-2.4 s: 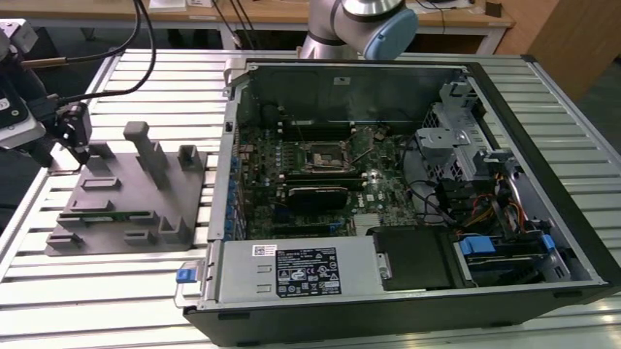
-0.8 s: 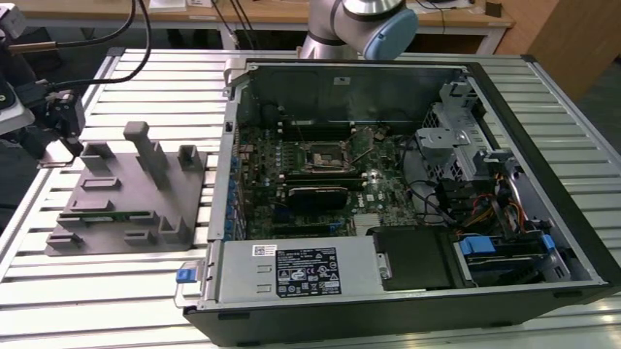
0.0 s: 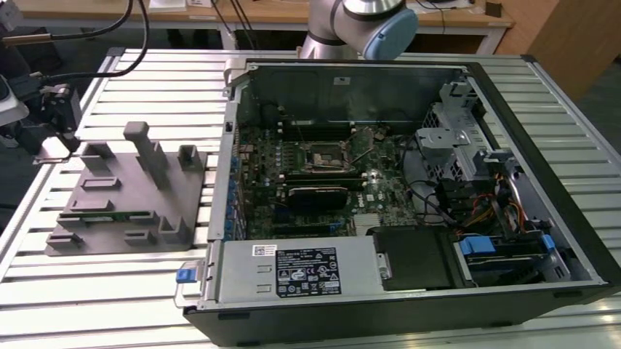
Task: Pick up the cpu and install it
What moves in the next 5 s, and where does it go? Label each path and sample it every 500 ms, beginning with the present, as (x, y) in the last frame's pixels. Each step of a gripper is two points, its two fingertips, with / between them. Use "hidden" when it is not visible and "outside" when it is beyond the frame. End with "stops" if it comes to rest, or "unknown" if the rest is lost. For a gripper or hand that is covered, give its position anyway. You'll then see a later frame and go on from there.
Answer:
square silver CPU: (53, 150) (51, 148) (48, 145) (46, 142) (42, 139) (39, 136) (36, 132) (33, 128) (27, 121) (22, 114) (16, 107)
gripper: (79, 156)/(48, 158) (77, 153)/(45, 156) (75, 151)/(43, 153) (73, 148)/(40, 150) (71, 145)/(38, 147) (68, 142)/(35, 144) (66, 138)/(32, 141) (62, 134)/(28, 137) (58, 129)/(23, 131) (53, 122)/(18, 125) (49, 115)/(13, 118)

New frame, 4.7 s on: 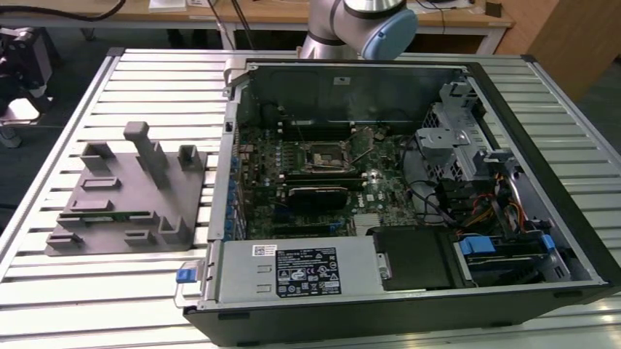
square silver CPU: (19, 111) (15, 104) (10, 97) (5, 90) (6, 86) (16, 87) (25, 87) (35, 87) (46, 87) (62, 87) (78, 87)
gripper: (52, 119)/(16, 122) (47, 112)/(10, 115) (42, 104)/(4, 107) (36, 97)/outside (36, 96)/outside (38, 96)/outside (48, 96)/(10, 99) (61, 96)/(24, 98) (78, 95)/(41, 98) (94, 95)/(57, 98) (108, 95)/(72, 98)

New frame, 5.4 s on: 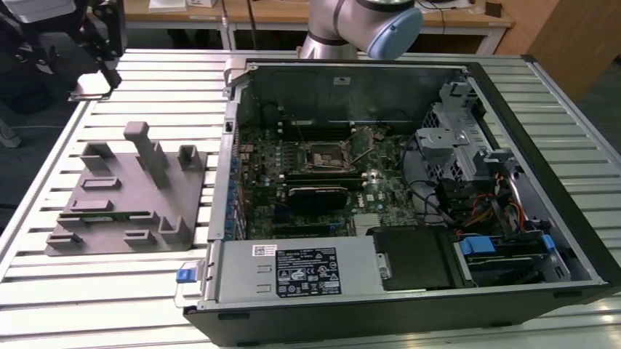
square silver CPU: (91, 87) (107, 87) (123, 87) (136, 87) (148, 87) (159, 87) (170, 87) (181, 87) (194, 87) (211, 86) (229, 85)
gripper: (120, 95)/(83, 97) (135, 95)/(98, 97) (149, 94)/(114, 97) (161, 94)/(126, 97) (172, 94)/(137, 97) (182, 94)/(147, 96) (194, 94)/(159, 96) (205, 94)/(170, 96) (216, 94)/(182, 96) (233, 93)/(199, 96) (251, 93)/(217, 95)

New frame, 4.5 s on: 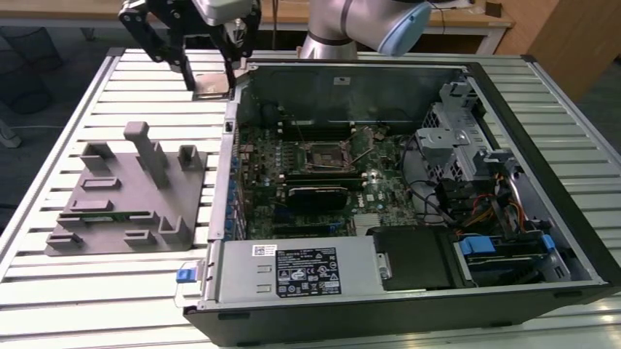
square silver CPU: (211, 86) (229, 85) (247, 83) (263, 81) (281, 80) (294, 79) (302, 79) (310, 79) (318, 79) stops
gripper: (233, 93)/(199, 96) (251, 93)/(217, 95) (267, 91)/(234, 93) (282, 88)/(250, 91) (298, 87)/(266, 89) (315, 86)/(283, 88) (329, 85)/(297, 87) (332, 85)/(301, 87) stops

